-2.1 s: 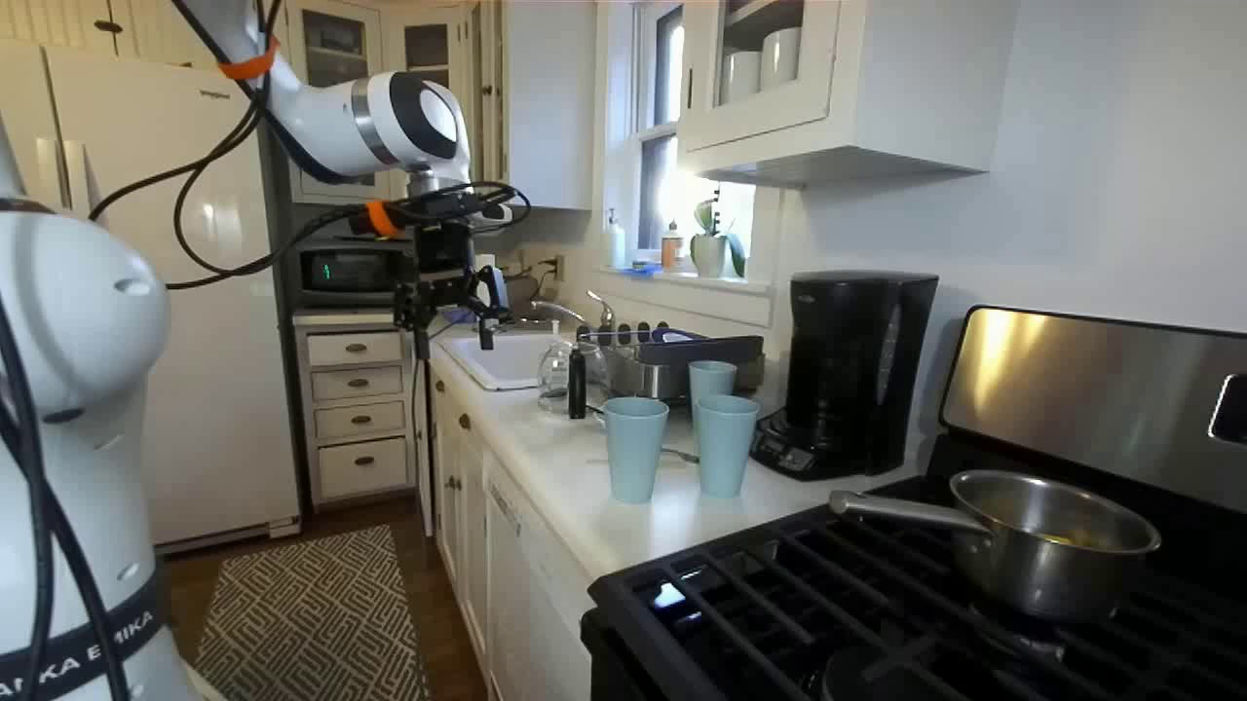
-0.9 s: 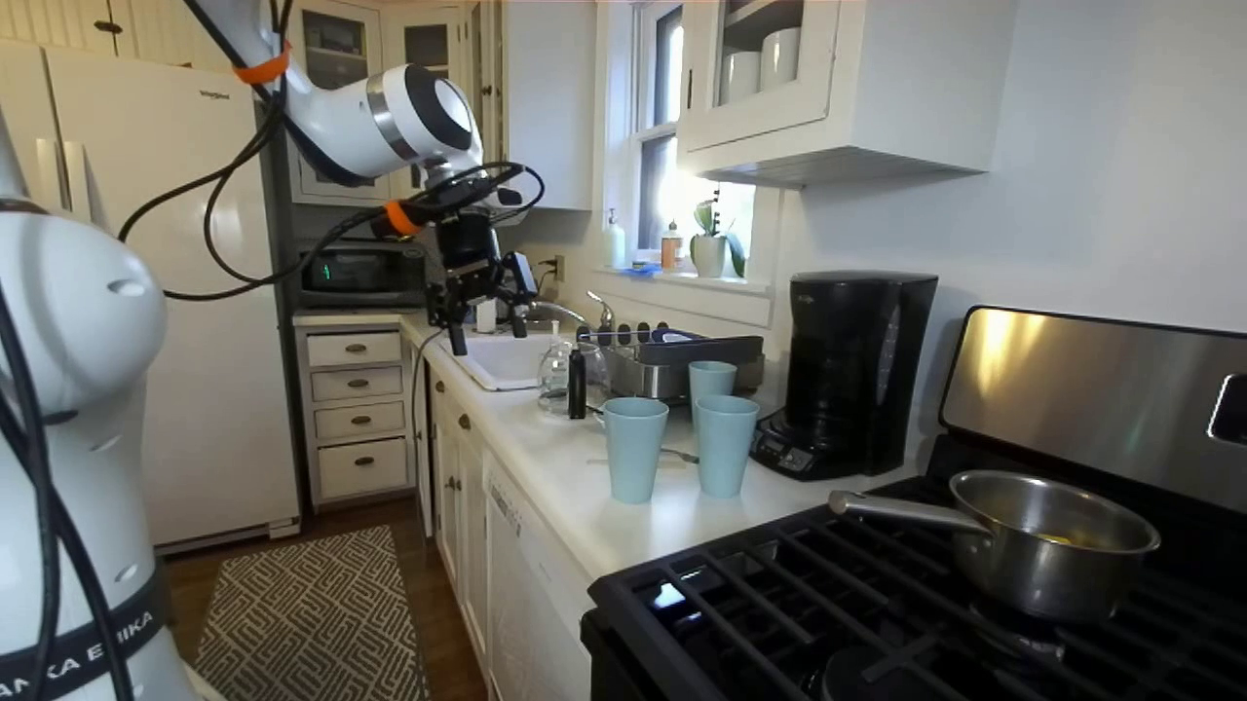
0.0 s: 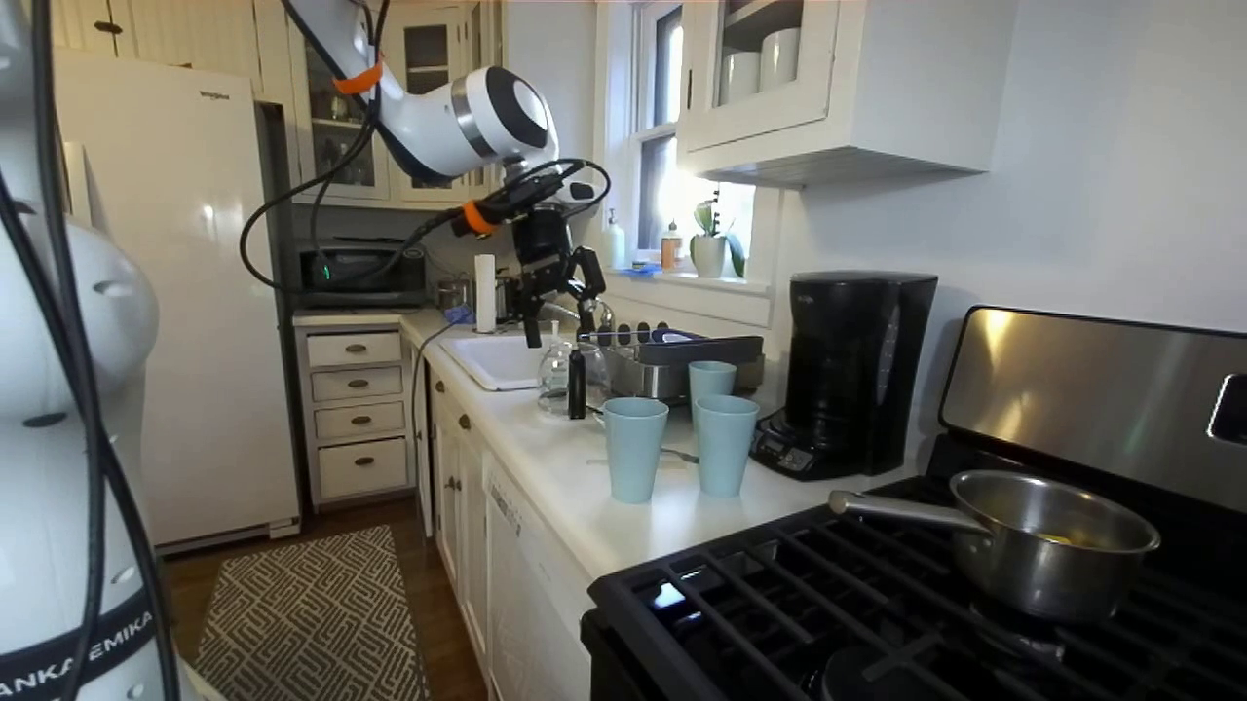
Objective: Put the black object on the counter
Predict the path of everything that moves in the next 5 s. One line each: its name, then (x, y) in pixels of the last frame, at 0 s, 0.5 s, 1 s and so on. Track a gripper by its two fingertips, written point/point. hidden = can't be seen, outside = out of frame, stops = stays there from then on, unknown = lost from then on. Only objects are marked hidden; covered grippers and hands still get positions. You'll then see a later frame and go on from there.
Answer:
gripper: (590, 330)/(540, 346) (589, 350)/(554, 358) (600, 360)/(579, 367) (598, 361)/(579, 367) (574, 360)/(570, 350) (580, 372)/(584, 358) (586, 391)/(592, 377) (597, 399)/(602, 385) (601, 409)/(604, 400) stops

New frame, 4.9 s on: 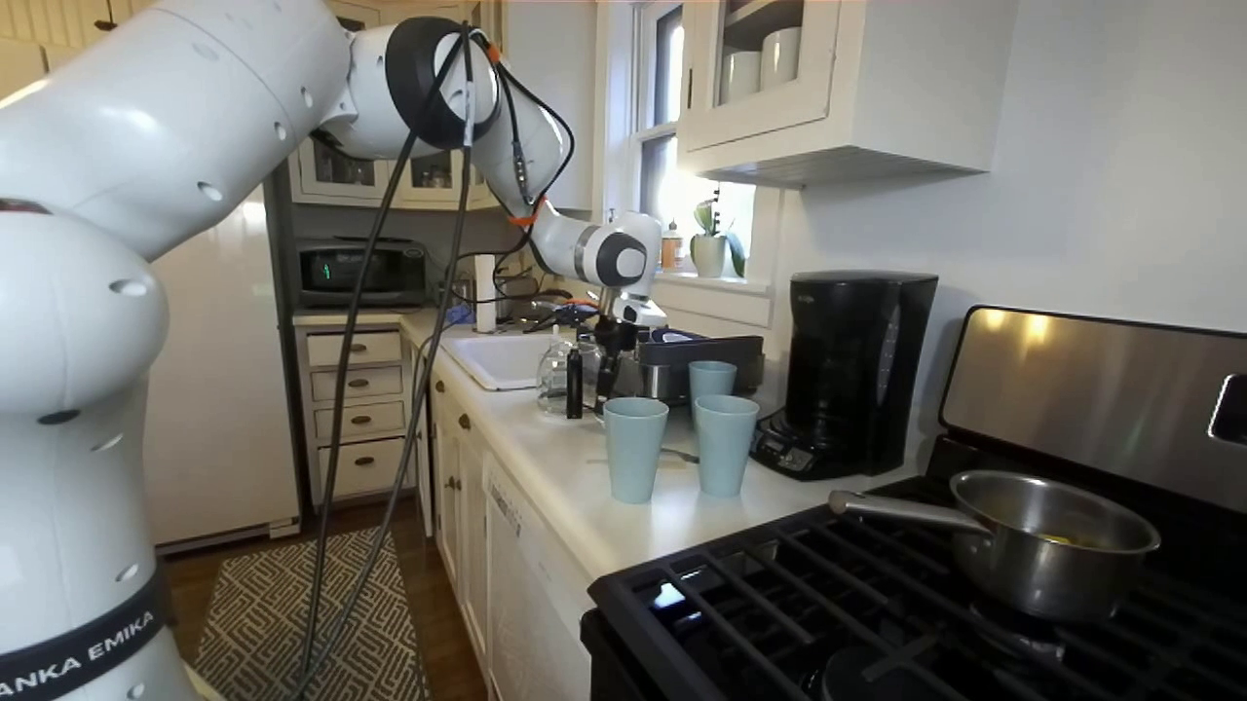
small black pour spout: (616, 413) (616, 413) (616, 413) (616, 413) (616, 413) (616, 413) (616, 413) (622, 405) (632, 391) (620, 390) (606, 395)
gripper: (601, 413)/(603, 408) (602, 416)/(604, 412) (606, 416)/(607, 413) (610, 415)/(610, 414) (619, 416)/(620, 413) (614, 422)/(618, 413) (613, 429)/(615, 423) (626, 404)/(627, 403) (654, 385)/(653, 384) (618, 409)/(617, 409) (605, 410)/(604, 410)

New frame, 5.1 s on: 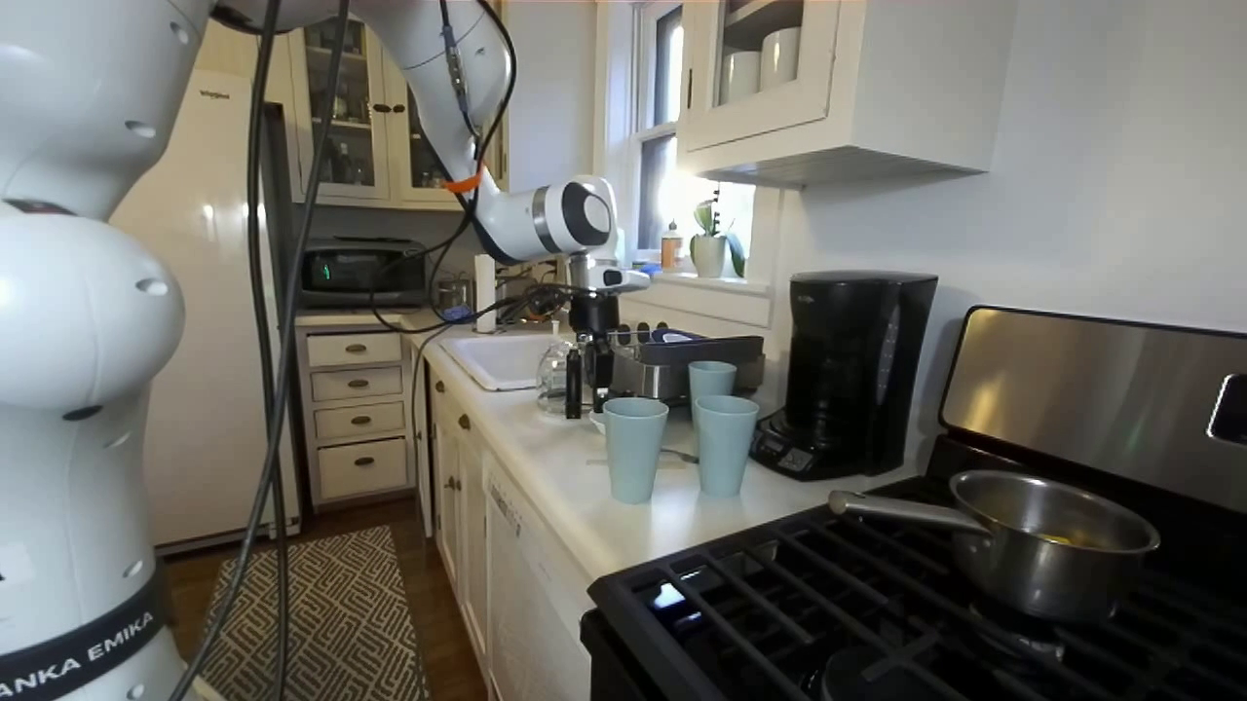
small black pour spout: (606, 395) (598, 425) (592, 438) (577, 439) (562, 440) (551, 440) (557, 438) stops
gripper: (604, 411)/(603, 411) (594, 436)/(594, 435) (589, 445)/(589, 444) (570, 448)/(570, 447) (554, 450)/(554, 449) (544, 447)/(544, 446) (551, 446)/(551, 444) (552, 449)/(551, 442) (554, 441)/(552, 429) (555, 414)/(535, 403) (536, 332)/(509, 322)

